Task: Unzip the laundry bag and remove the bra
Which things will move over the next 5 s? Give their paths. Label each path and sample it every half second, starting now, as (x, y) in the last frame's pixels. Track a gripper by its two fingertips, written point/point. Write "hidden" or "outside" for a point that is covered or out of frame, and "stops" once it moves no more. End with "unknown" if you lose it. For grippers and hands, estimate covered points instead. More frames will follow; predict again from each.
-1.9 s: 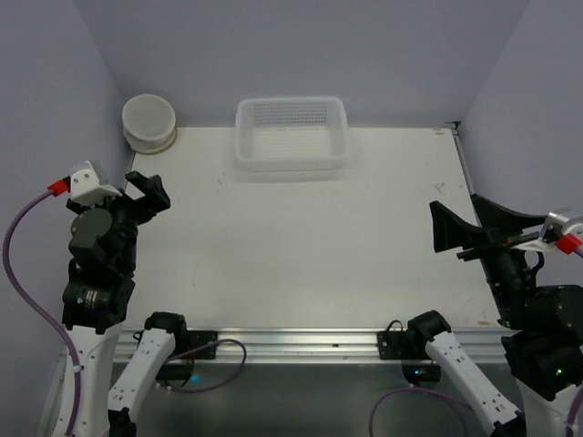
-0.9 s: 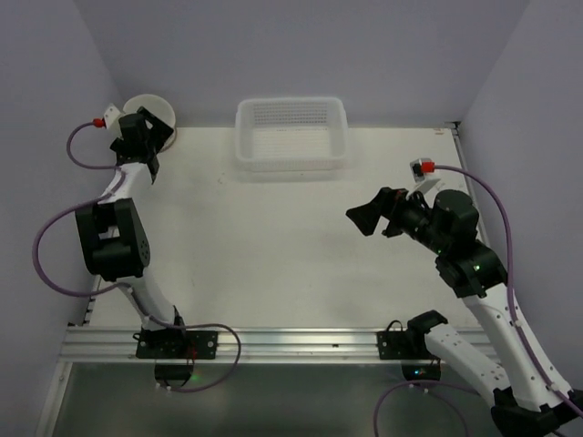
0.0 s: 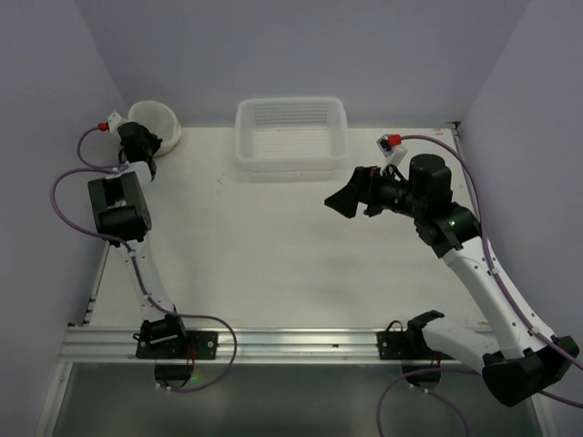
white mesh laundry bag: (154, 128) (159, 154) (173, 201) (249, 224) (270, 231) (269, 232) (277, 230) (284, 229) (284, 229) (284, 229) (295, 225)
robot's left gripper: (155, 135)/(155, 135) (171, 153)/(171, 153) (192, 210)/(192, 210) (277, 245)/(289, 253) (311, 227)/(344, 237) (234, 229)/(262, 218) (254, 209)/(282, 211) (285, 181)/(308, 194) (243, 236)/(269, 223) (260, 240)/(281, 228) (273, 221)/(275, 220)
robot's right gripper: (327, 201)/(349, 196) (340, 227)/(360, 216) (349, 239)/(370, 229) (358, 240)/(381, 231) (377, 232)/(402, 224) (352, 220)/(377, 215) (346, 231)/(370, 226) (342, 236)/(364, 233) (323, 198)/(348, 201) (300, 200)/(317, 205) (315, 230)/(315, 230)

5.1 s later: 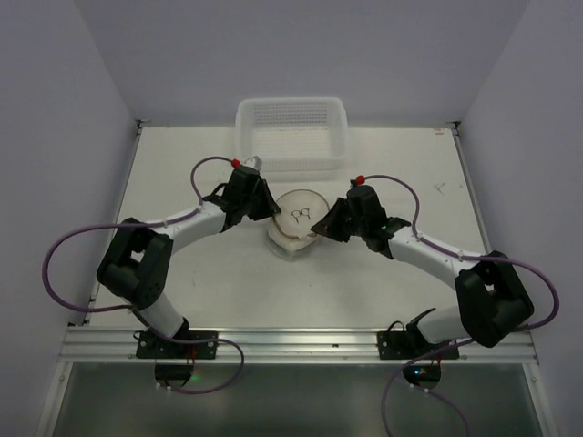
white mesh laundry bag: (298, 224) (280, 237) (282, 239) (295, 229) (301, 224) (298, 224) (296, 222) stops
robot's left gripper: (276, 211)/(279, 210) (256, 220)/(278, 207) (237, 238)/(259, 219) (255, 236)/(276, 219) (283, 236)/(299, 220) (293, 224)/(293, 224) (288, 225)/(288, 225) (289, 223)/(289, 223) (287, 223)/(287, 223) stops
robot's right gripper: (313, 229)/(313, 229) (305, 230)/(305, 230) (305, 228)/(305, 228) (322, 209)/(322, 209) (318, 218)/(318, 218) (315, 230)/(320, 235) (313, 242)/(323, 240) (306, 239)/(313, 236) (305, 245)/(310, 242) (303, 242)/(308, 238) (305, 239)/(305, 239)

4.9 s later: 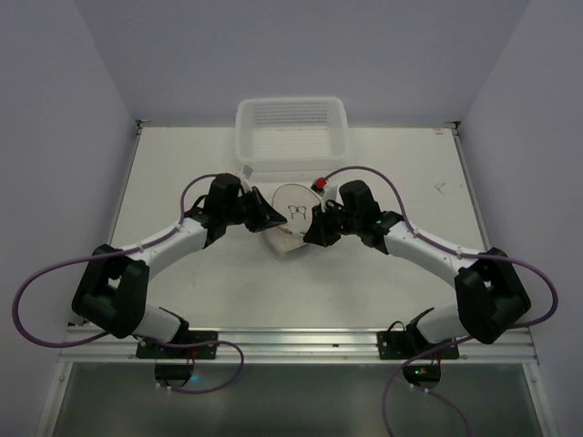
white mesh laundry bag: (293, 219) (291, 218) (294, 217) (299, 216) (301, 215) (303, 211) (304, 208) (301, 209) (299, 212) (303, 217) (306, 222)
robot's left gripper: (285, 220)/(285, 220) (278, 218)/(278, 218) (275, 201)/(282, 198) (265, 222)/(286, 210) (284, 223)/(284, 223) (282, 207)/(282, 207) (267, 200)/(289, 191) (284, 219)/(285, 218) (278, 219)/(278, 219) (277, 192)/(283, 190) (259, 217)/(281, 205)
robot's right gripper: (305, 239)/(305, 239) (321, 237)/(321, 237) (317, 238)/(317, 238) (292, 241)/(292, 241) (300, 243)/(300, 243) (325, 239)/(325, 239) (287, 232)/(287, 232) (287, 234)/(287, 234) (329, 240)/(329, 240) (302, 242)/(302, 242) (282, 236)/(282, 236)

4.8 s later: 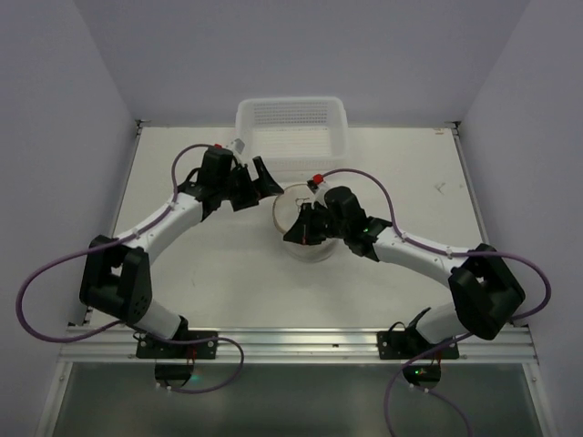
white mesh laundry bag: (307, 222) (305, 223) (302, 223) (296, 226) (292, 228) (292, 228) (299, 226) (308, 227) (317, 232) stops
robot's left gripper: (260, 202)/(282, 191) (277, 229)/(283, 226) (277, 227)/(277, 227) (255, 239)/(276, 230) (241, 209)/(263, 202) (259, 213)/(267, 212) (271, 207)/(271, 207) (319, 189)/(321, 189) (361, 223)/(386, 233) (316, 190)/(343, 198) (304, 214)/(331, 222)
robot's right gripper: (285, 238)/(285, 238) (282, 236)/(282, 236) (326, 240)/(326, 240) (322, 231)/(331, 230) (333, 224)/(357, 221) (337, 229)/(361, 226) (336, 229)/(361, 227) (356, 219)/(383, 218) (404, 217)/(430, 221) (365, 218)/(391, 226) (344, 224)/(369, 233)

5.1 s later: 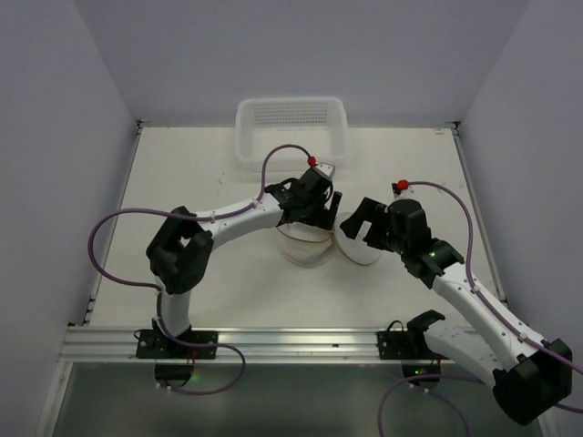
white bra: (305, 228) (300, 230) (300, 230) (302, 229) (301, 233) (305, 230) (310, 221) (296, 139) (282, 121) (275, 139) (275, 140)
robot's left gripper: (303, 214)/(331, 222) (290, 208)/(320, 213) (284, 208)/(314, 212) (288, 215)/(317, 219) (289, 224)/(317, 229) (307, 225)/(307, 225) (311, 206)/(312, 206) (302, 109)/(302, 109) (275, 107)/(275, 107) (253, 127)/(275, 122) (291, 159)/(315, 163)
robot's right gripper: (343, 224)/(368, 233) (330, 226)/(354, 235) (322, 223)/(343, 230) (334, 221)/(334, 221) (331, 221)/(331, 221) (332, 228)/(332, 228) (334, 228)/(334, 228) (333, 230)/(333, 230) (330, 228)/(330, 228) (328, 225)/(328, 225) (331, 223)/(331, 223)

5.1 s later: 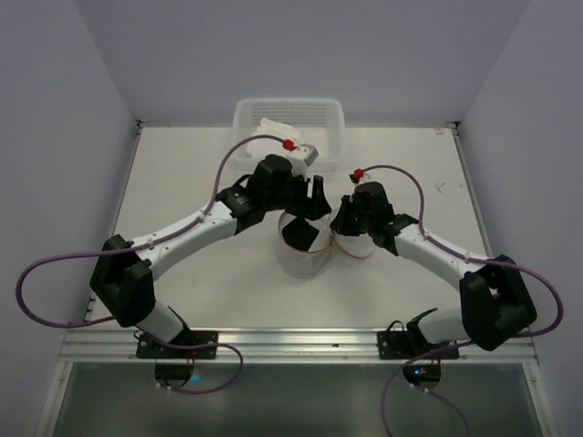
white mesh laundry bag: (319, 240) (321, 244) (326, 245) (325, 248) (324, 245) (322, 247) (317, 248) (313, 251) (315, 253) stops
black bra: (302, 236) (303, 238) (308, 241) (309, 242) (311, 230) (317, 210) (319, 184) (324, 157) (314, 117) (309, 99) (315, 121)
robot's left gripper: (311, 202)/(329, 208) (297, 233)/(314, 238) (307, 242)/(318, 245) (308, 246)/(308, 246) (321, 233)/(321, 233) (309, 194)/(309, 194) (316, 178)/(316, 178) (314, 159)/(314, 159) (290, 76)/(290, 76) (301, 85)/(301, 85) (307, 115)/(310, 114)
robot's right gripper: (332, 225)/(332, 225) (335, 234)/(335, 234) (334, 238)/(334, 238) (339, 238)/(339, 238) (338, 229)/(338, 229) (339, 246)/(339, 246) (331, 242)/(331, 242) (329, 239)/(329, 239) (333, 249)/(333, 249) (329, 250)/(329, 250) (328, 252)/(328, 252)

